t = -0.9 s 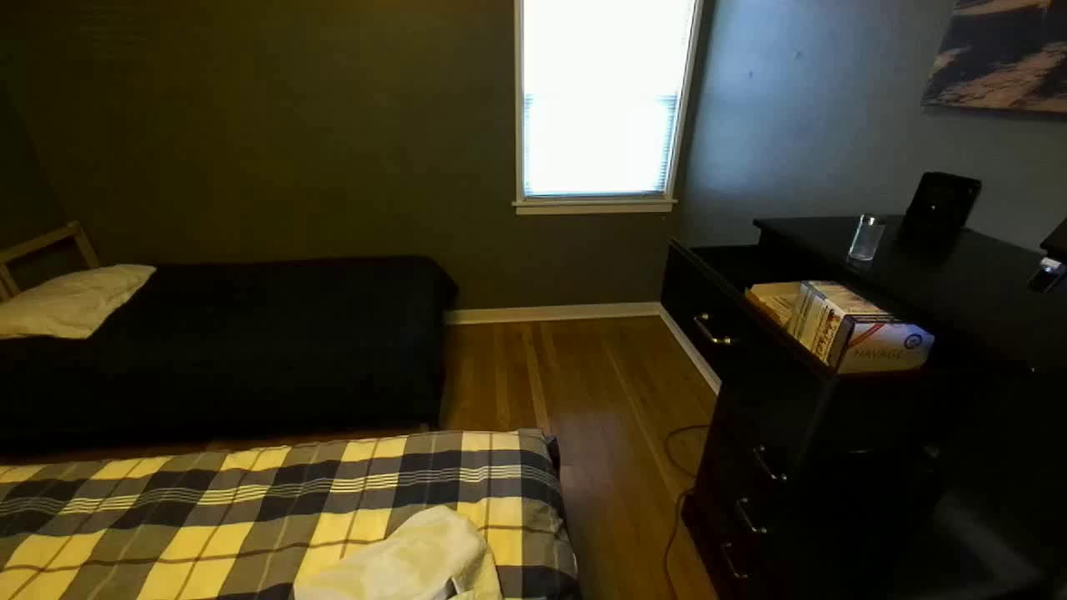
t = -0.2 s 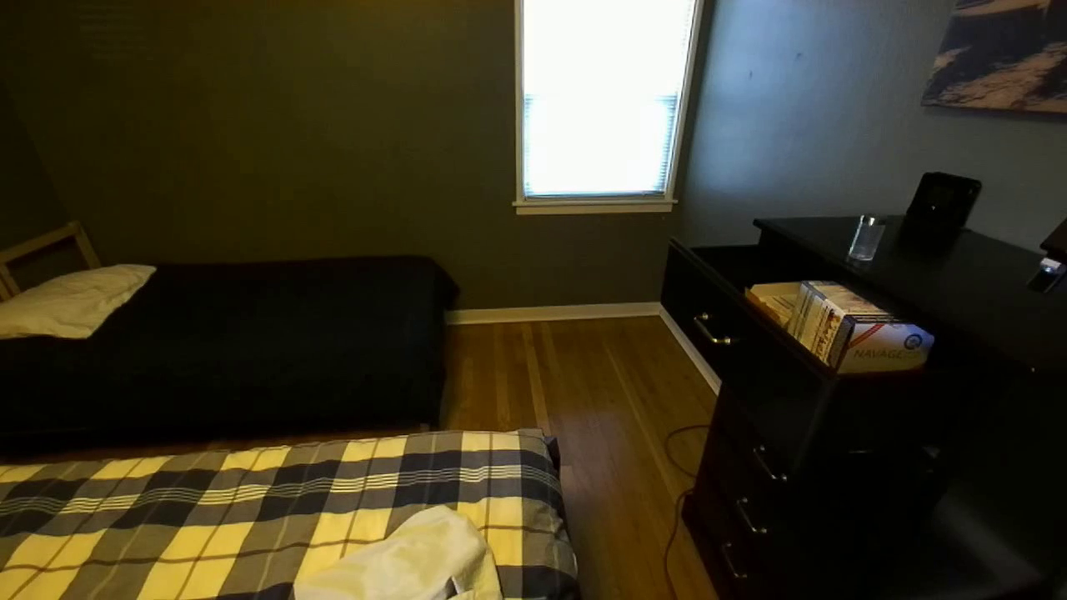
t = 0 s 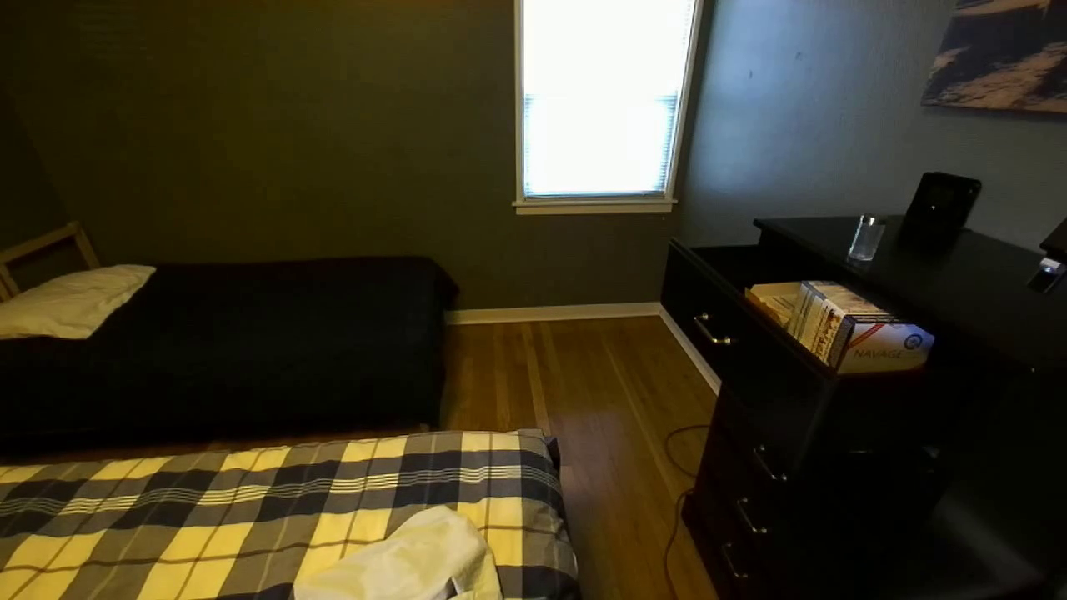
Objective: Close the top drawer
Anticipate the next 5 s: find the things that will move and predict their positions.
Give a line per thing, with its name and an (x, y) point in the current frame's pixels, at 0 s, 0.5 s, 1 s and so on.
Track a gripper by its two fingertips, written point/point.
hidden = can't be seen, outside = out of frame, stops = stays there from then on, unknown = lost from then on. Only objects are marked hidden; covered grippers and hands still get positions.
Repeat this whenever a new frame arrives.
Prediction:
black dresser drawer with metal handle: (779, 340) (779, 340) (779, 340) (779, 340) (779, 340) (779, 340) (779, 340) (779, 340) (781, 340) (792, 340) (810, 339)
gripper: outside/(1039, 292) outside/(1032, 293) (963, 293)/(929, 302) (856, 275)/(839, 299) (820, 265)/(815, 291) (796, 273)/(799, 298) (757, 275)/(778, 302) (740, 285)/(763, 313) (737, 305)/(759, 334) (748, 304)/(772, 333) (774, 304)/(801, 333)

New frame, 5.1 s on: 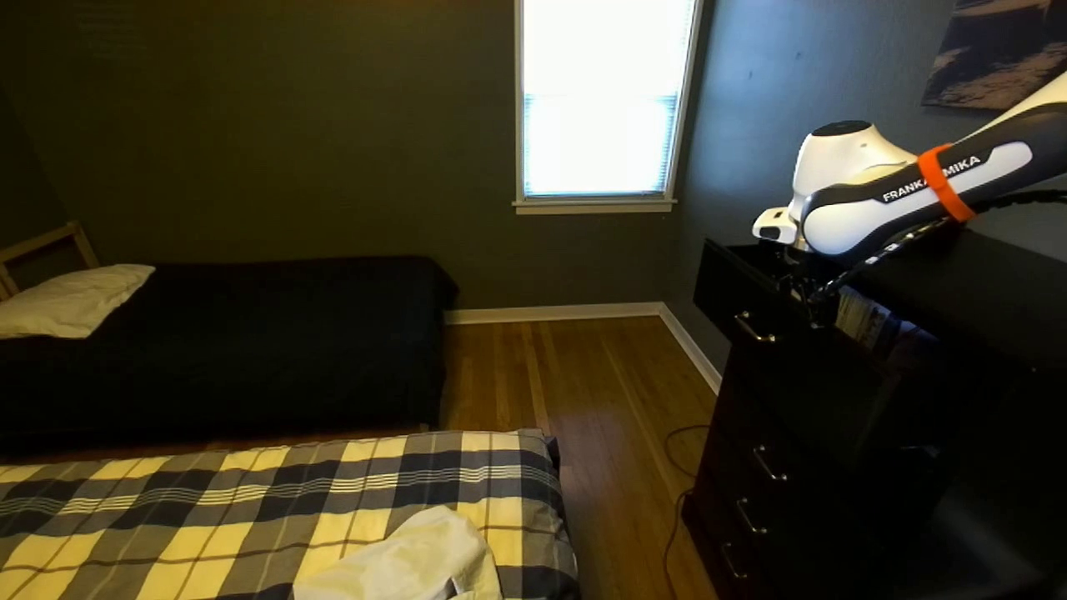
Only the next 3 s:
black dresser drawer with metal handle: (815, 338) (830, 337) (842, 337) (852, 335) (862, 335) stops
gripper: (783, 304)/(810, 333) (821, 302)/(849, 331) (845, 305)/(873, 335) (859, 302)/(890, 333) (874, 300)/(907, 332) (845, 314)/(878, 346) (794, 293)/(813, 325)

